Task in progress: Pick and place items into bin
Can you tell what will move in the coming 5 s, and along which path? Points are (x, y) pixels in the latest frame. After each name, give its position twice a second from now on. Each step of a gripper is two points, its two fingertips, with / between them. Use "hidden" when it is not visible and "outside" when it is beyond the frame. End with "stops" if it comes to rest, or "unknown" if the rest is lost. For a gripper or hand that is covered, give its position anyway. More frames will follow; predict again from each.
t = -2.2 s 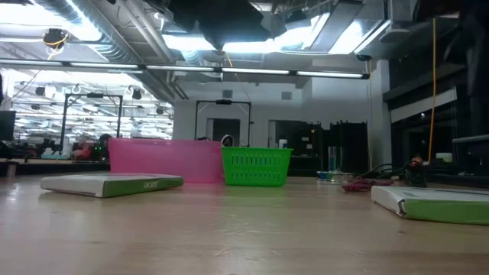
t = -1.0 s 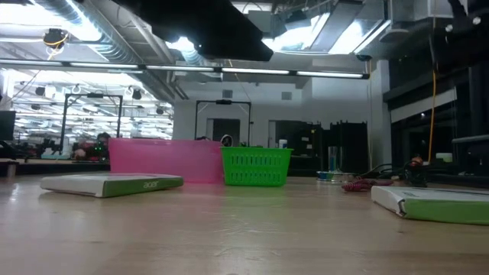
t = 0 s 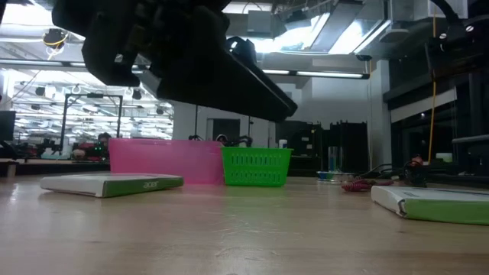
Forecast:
white and green Acer box: (451, 205) (451, 205) (451, 205) (451, 200) (440, 200) (433, 201) (428, 202) (426, 202) (428, 193) (431, 183) (430, 173)
robot's left gripper: (295, 110)/(287, 114) (295, 110)/(288, 113) (295, 110)/(288, 112) (295, 109)/(287, 113) (299, 118)/(277, 148) (322, 132)/(299, 174) (338, 131)/(311, 171) (367, 151)/(341, 197) (383, 154)/(355, 200) (385, 147)/(366, 183) (391, 146)/(380, 167)

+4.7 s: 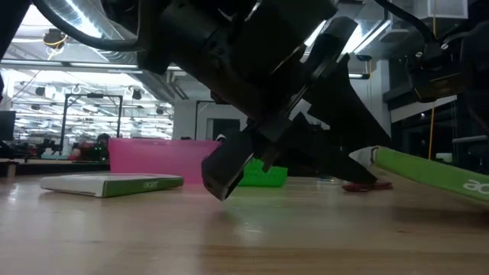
white and green Acer box: (432, 180) (429, 168) (424, 158) (400, 143) (337, 96) (280, 78) (259, 91) (258, 97) (258, 99) (248, 114) (245, 135)
robot's left gripper: (388, 145)/(373, 175) (399, 138)/(391, 154) (393, 130)/(388, 145) (374, 124)/(371, 137) (304, 73)/(302, 81) (259, 58)/(258, 63) (250, 73)/(250, 77) (247, 84)/(247, 87) (249, 79)/(250, 81) (243, 94)/(243, 97) (242, 114)/(242, 117)
robot's right gripper: outside outside (480, 221)/(480, 221) (437, 154)/(437, 154) (394, 92)/(394, 92) (381, 37)/(381, 37) outside (346, 37)/(346, 37) (334, 41)/(334, 41) (330, 35)/(330, 35) (326, 44)/(326, 44)

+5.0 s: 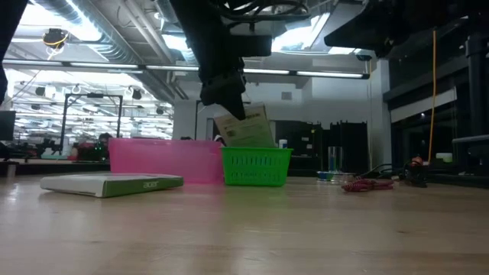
white and green Acer box: (245, 135) (248, 139) (252, 149) (254, 159) (255, 165) stops
robot's left gripper: (242, 114)/(242, 117) (246, 116)/(247, 120) (249, 119)/(251, 124) (253, 119)/(255, 124) (249, 106)/(248, 110) (202, 70)/(201, 71) (170, 72)/(170, 72) (158, 81)/(158, 81) stops
robot's right gripper: (326, 44)/(326, 44) (326, 44)/(326, 44) (326, 44)/(326, 44) (326, 44)/(326, 44) (326, 44)/(326, 44) (325, 45)/(325, 45) (318, 64)/(318, 64) (336, 86)/(336, 86) (368, 105)/(373, 107) (381, 122)/(393, 123) (404, 154)/(418, 154)

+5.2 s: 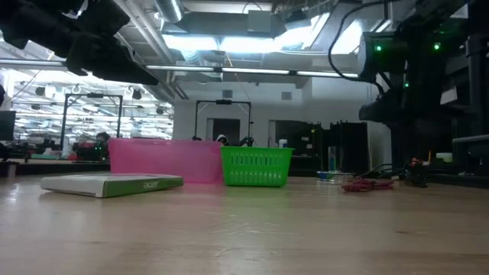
bundled black cable: (410, 176) (410, 176) (406, 176) (398, 175) (389, 164) (376, 147) (353, 123) (316, 78) (286, 43) (265, 56) (218, 75)
robot's right gripper: (402, 164)/(417, 164) (403, 186)/(418, 188) (410, 189)/(418, 190) (413, 190)/(414, 190) (408, 175)/(409, 175) (394, 157)/(394, 157) (386, 147)/(386, 147) (328, 103)/(328, 103) (298, 64)/(298, 64) (273, 78)/(273, 78) (226, 92)/(226, 92)

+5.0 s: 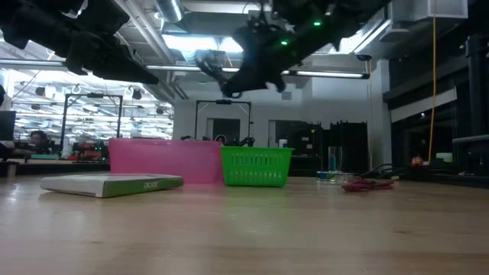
bundled black cable: (218, 75) (204, 85) (195, 99) (186, 114) (180, 126) hidden hidden hidden hidden hidden hidden
robot's right gripper: (226, 92)/(226, 92) (210, 102)/(210, 102) (208, 98)/(208, 98) (200, 123)/(200, 123) (194, 136)/(194, 136) (196, 150)/(196, 150) (198, 148)/(201, 149) (203, 136)/(206, 137) (214, 81)/(216, 83) (227, 90)/(228, 92) (298, 91)/(298, 94)

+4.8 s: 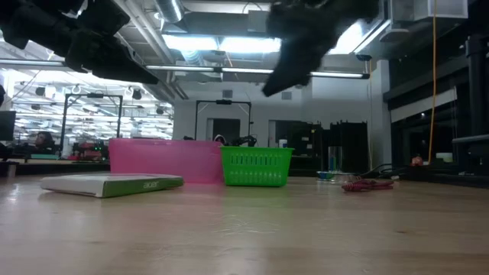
bundled red cable: (367, 185) (367, 185) (367, 185) (367, 185) (367, 185) (366, 184) (366, 184) (368, 184) (367, 168) (355, 117) (331, 72)
robot's right gripper: (261, 94)/(262, 97) (341, 109)/(340, 111) (376, 124)/(373, 126) (382, 164)/(376, 164) (371, 164)/(363, 163) (369, 182)/(360, 178) (376, 202)/(367, 196) (375, 201)/(374, 200) (370, 185)/(369, 185) (352, 128)/(352, 128) (329, 82)/(329, 82)

